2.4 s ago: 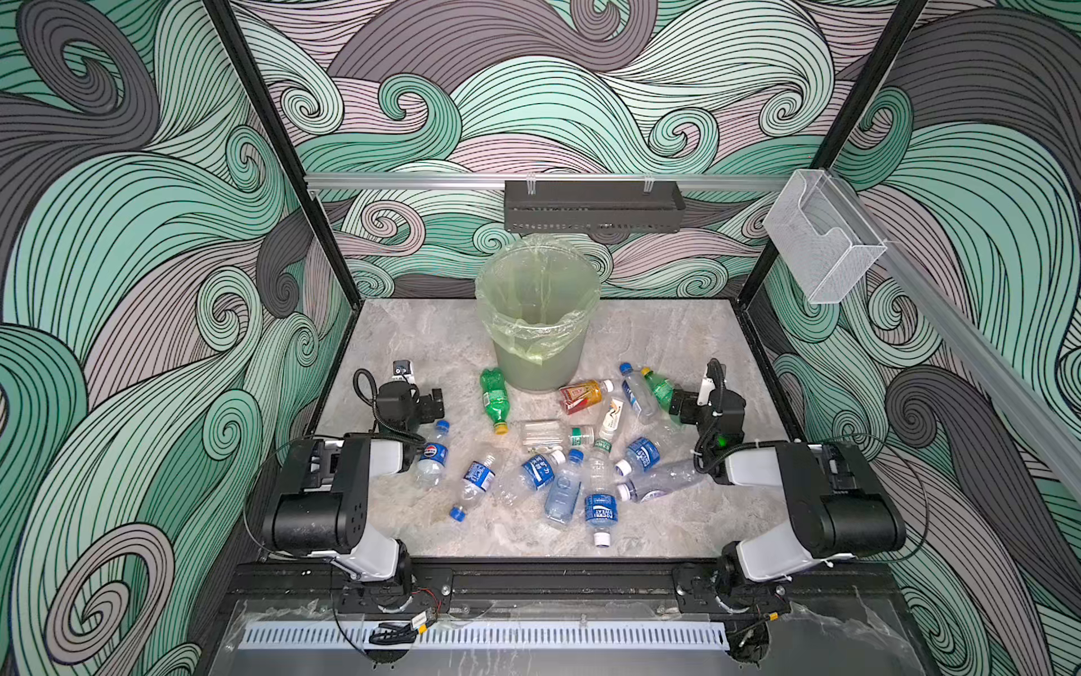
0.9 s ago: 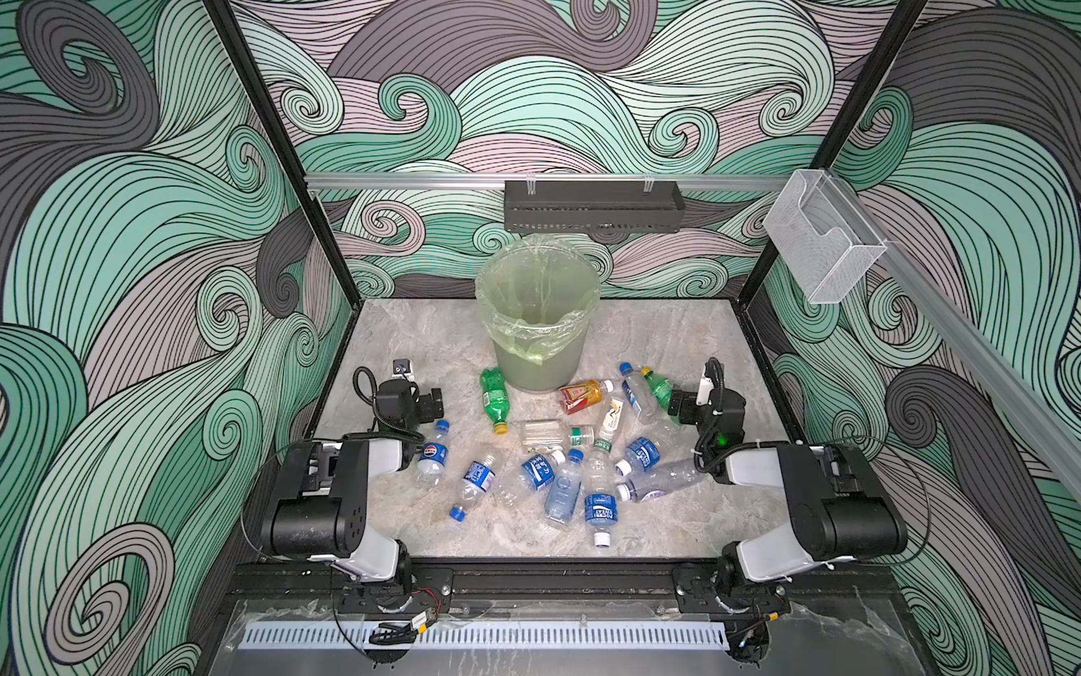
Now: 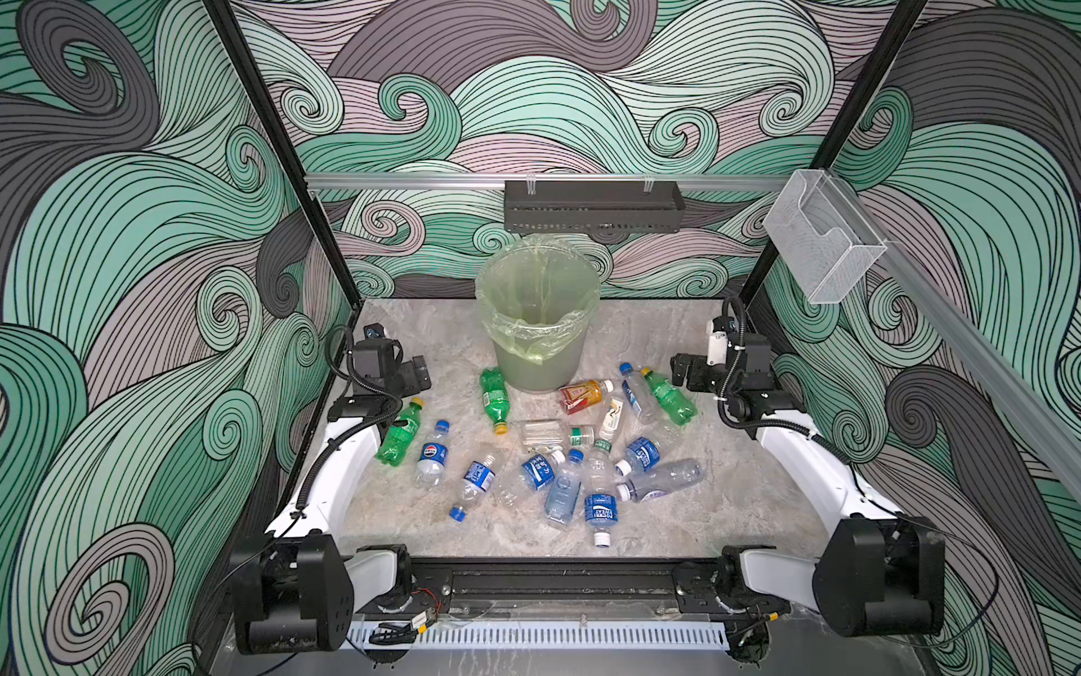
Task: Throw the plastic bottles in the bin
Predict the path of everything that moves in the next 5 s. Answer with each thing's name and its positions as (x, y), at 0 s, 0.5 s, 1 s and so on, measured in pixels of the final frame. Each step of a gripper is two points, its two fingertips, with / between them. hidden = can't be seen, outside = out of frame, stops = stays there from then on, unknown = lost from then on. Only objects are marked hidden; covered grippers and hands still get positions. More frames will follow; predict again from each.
green soda bottle: (669, 397) (669, 397) (669, 397) (671, 397) (672, 395) (676, 389) (672, 376) (643, 371) (584, 270) hidden hidden
robot's left gripper: (378, 376)/(420, 365) (377, 392)/(423, 386) (376, 401)/(422, 396) (373, 401)/(420, 397) (371, 402)/(419, 396) (378, 404)/(426, 398) (385, 404)/(431, 398) (390, 402)/(435, 397) (392, 400)/(437, 395) (382, 407)/(428, 402) (380, 417)/(426, 411)
robot's right gripper: (672, 360)/(714, 364) (664, 391)/(700, 395) (661, 392)/(691, 396) (658, 389)/(685, 393) (657, 394)/(682, 399) (659, 394)/(681, 398) (666, 371)/(687, 375) (631, 377)/(648, 374) (577, 277)/(596, 273) (563, 285)/(593, 278) (590, 351)/(621, 336)

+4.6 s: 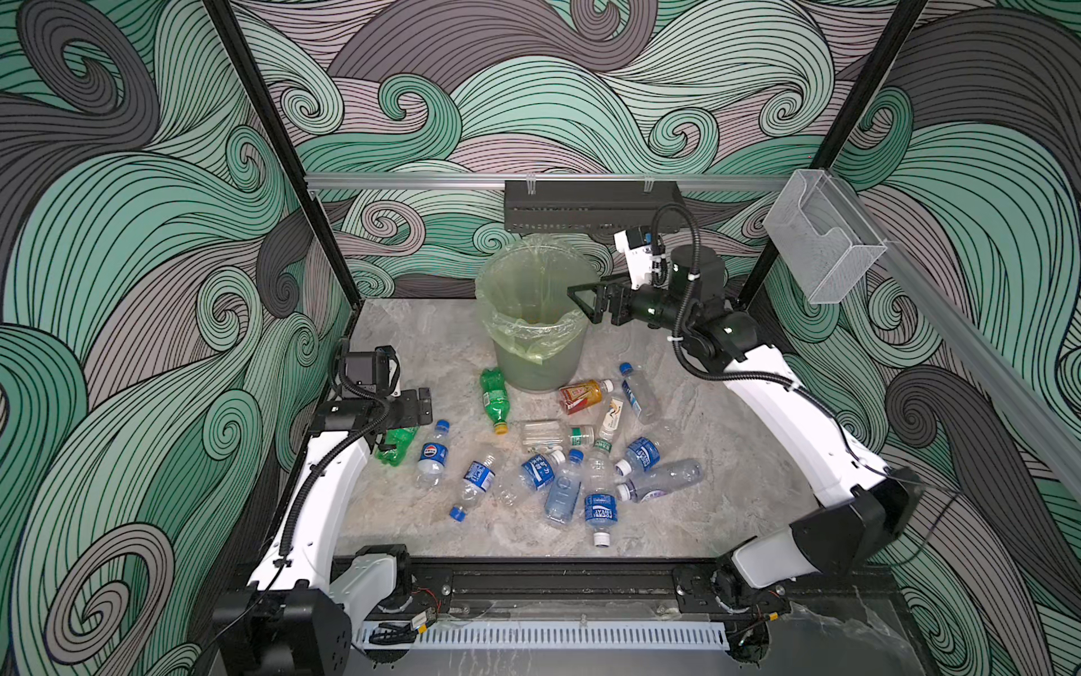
green soda bottle: (399, 434) (399, 434) (401, 434) (407, 434) (410, 430) (410, 404) (430, 379) hidden hidden hidden hidden
robot's left gripper: (382, 409)/(428, 404) (380, 418)/(424, 412) (380, 431)/(421, 421) (394, 442)/(423, 432) (400, 437)/(423, 428) (402, 408)/(427, 399) (424, 396)/(448, 394) (488, 241)/(514, 238) (469, 294)/(503, 285) (424, 368)/(466, 363) (408, 387)/(453, 382)
robot's right gripper: (569, 291)/(600, 281) (592, 358)/(623, 343) (597, 381)/(628, 367) (602, 385)/(633, 371) (607, 382)/(639, 372) (622, 377)/(658, 375) (631, 377)/(670, 377) (633, 382)/(672, 385) (638, 383)/(678, 386) (639, 399)/(677, 401) (635, 389)/(672, 391)

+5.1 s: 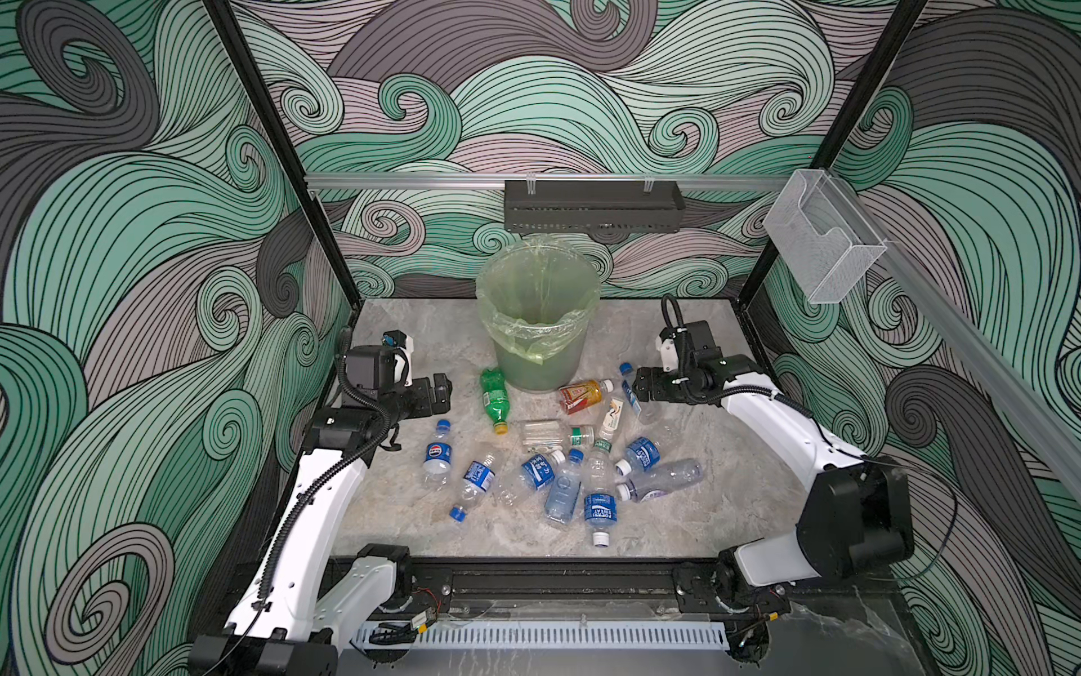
small clear bottle with blue cap: (637, 392) (637, 392) (636, 392) (636, 388) (639, 380) (644, 368) (644, 370) (618, 306) hidden hidden hidden
robot's left gripper: (406, 390)/(451, 385) (402, 394)/(448, 390) (402, 397)/(448, 393) (403, 401)/(449, 397) (405, 400)/(450, 395) (405, 401)/(450, 395) (406, 403)/(451, 397) (407, 403)/(451, 398) (407, 410)/(452, 404) (407, 423)/(451, 412) (416, 449)/(453, 434)
robot's right gripper: (633, 389)/(669, 390) (626, 395)/(657, 397) (629, 400)/(656, 400) (633, 400)/(657, 400) (636, 381)/(657, 382) (644, 373)/(664, 373) (645, 380)/(663, 380) (603, 294)/(620, 291) (566, 297)/(600, 291) (619, 343)/(658, 335) (655, 376)/(697, 377)

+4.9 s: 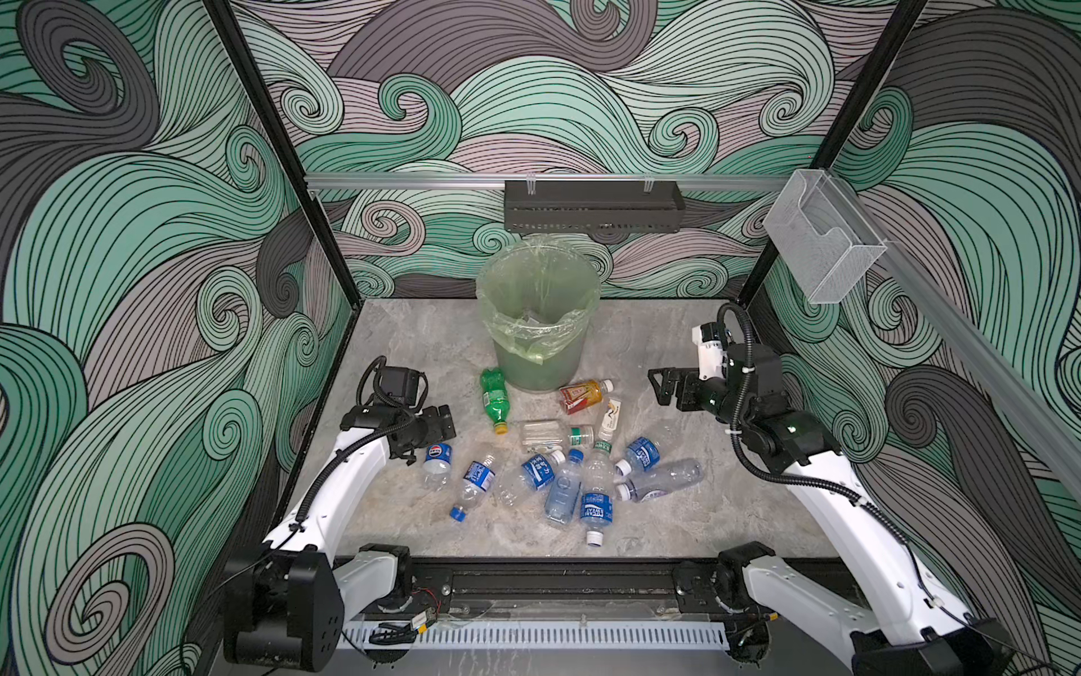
clear Pepsi bottle: (437, 455) (437, 455) (439, 460) (436, 440) (431, 412) (431, 379) (470, 279) hidden hidden hidden hidden
robot's left gripper: (413, 441)/(452, 426) (418, 462)/(454, 445) (426, 468)/(451, 456) (422, 458)/(445, 447) (422, 426)/(444, 417) (430, 388)/(451, 383) (480, 268)/(510, 266) (480, 296)/(517, 293) (424, 368)/(469, 369) (410, 395)/(457, 395) (409, 396)/(456, 395)
robot's right gripper: (650, 373)/(692, 372) (654, 378)/(696, 381) (651, 379)/(692, 384) (650, 381)/(691, 387) (646, 388)/(686, 394) (641, 391)/(680, 397) (637, 394)/(674, 402) (639, 400)/(675, 408) (645, 411)/(682, 420) (658, 452)/(694, 466) (654, 472)/(687, 489)

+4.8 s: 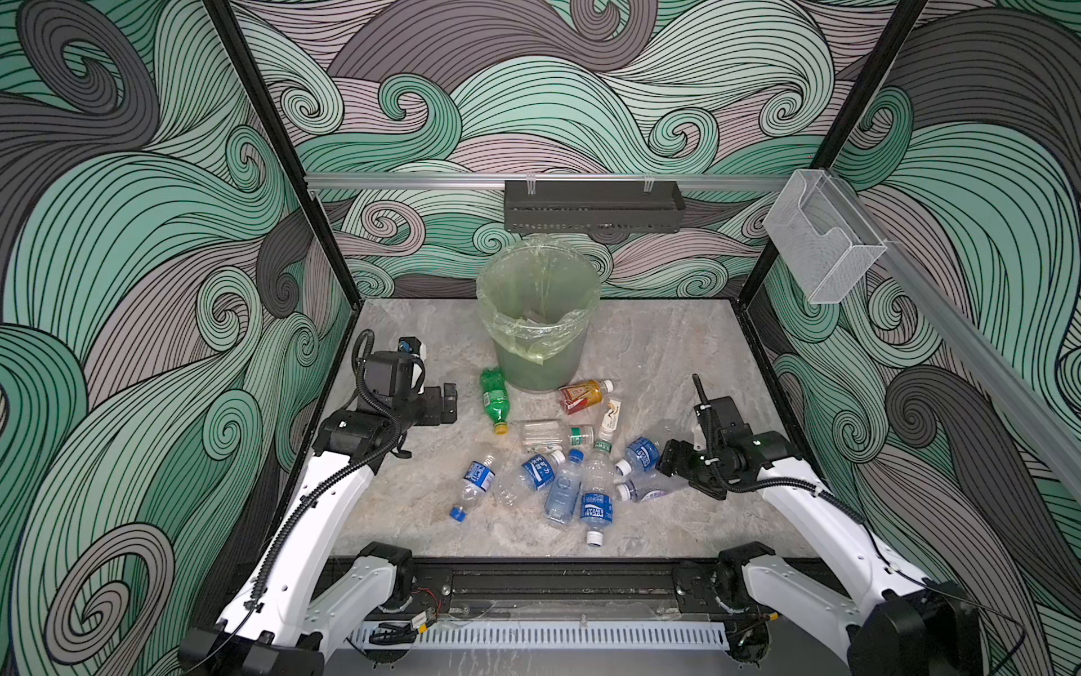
unlabelled clear bottle with white cap: (662, 480) (661, 481) (663, 483) (673, 470) (673, 444) (658, 405) (643, 366) (570, 324) (536, 315) stops
robot's left gripper: (409, 395)/(456, 394) (408, 399)/(455, 398) (407, 399)/(454, 398) (406, 399)/(453, 398) (406, 397)/(453, 396) (407, 398)/(453, 397) (406, 402)/(453, 400) (415, 405)/(460, 402) (428, 416)/(471, 414) (441, 442)/(479, 433) (456, 468)/(492, 459)
robot's right gripper: (657, 466)/(691, 483) (649, 467)/(680, 485) (652, 472)/(678, 484) (663, 467)/(684, 474) (666, 427)/(686, 433) (644, 390)/(661, 394) (630, 370)/(644, 373) (571, 221)/(593, 228) (595, 286)/(623, 289) (623, 359)/(656, 361) (634, 376)/(670, 380)

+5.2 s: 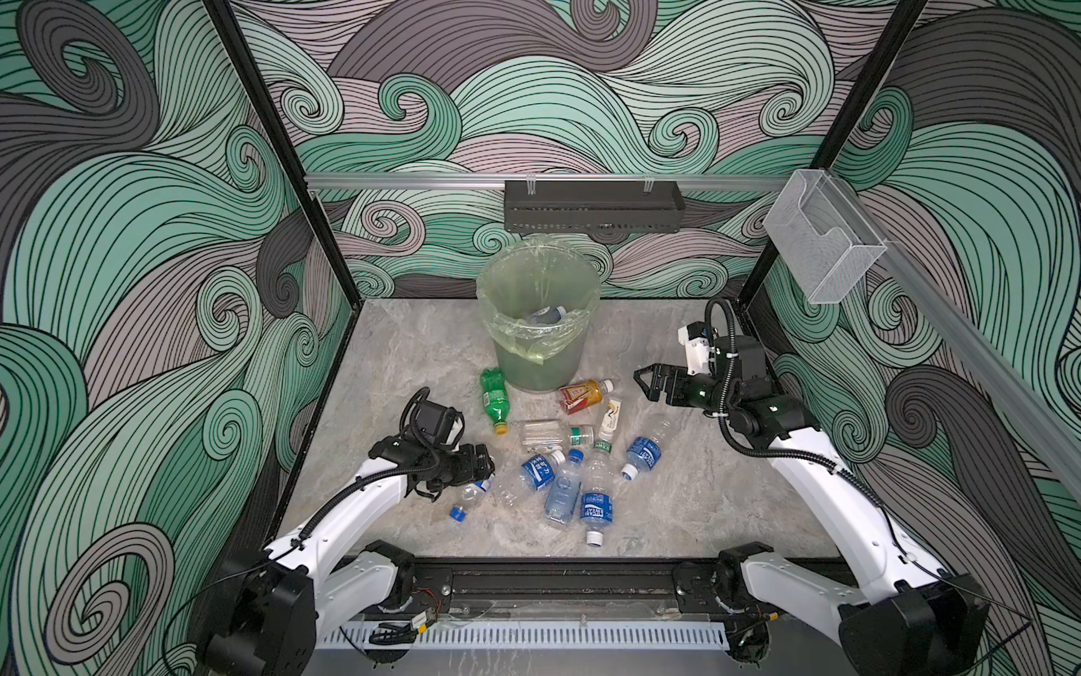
blue-label bottle with blue cap: (476, 485) (478, 485) (476, 482) (473, 477) (463, 444) (453, 404) (515, 270) (540, 316) stops
robot's left gripper: (461, 477)/(495, 468) (468, 478)/(496, 470) (468, 478)/(491, 471) (466, 473)/(486, 467) (454, 437)/(474, 433) (444, 395)/(465, 393) (498, 258)/(533, 255) (470, 308)/(512, 310) (424, 396)/(471, 397) (419, 401)/(466, 400) (420, 407)/(466, 406)
robot's right gripper: (636, 375)/(672, 379) (637, 378)/(674, 383) (638, 380)/(674, 385) (639, 382)/(676, 387) (640, 383)/(677, 389) (643, 395)/(681, 402) (644, 410)/(682, 418) (649, 424)/(687, 434) (645, 444)/(680, 460) (641, 443)/(668, 456) (648, 441)/(671, 450)

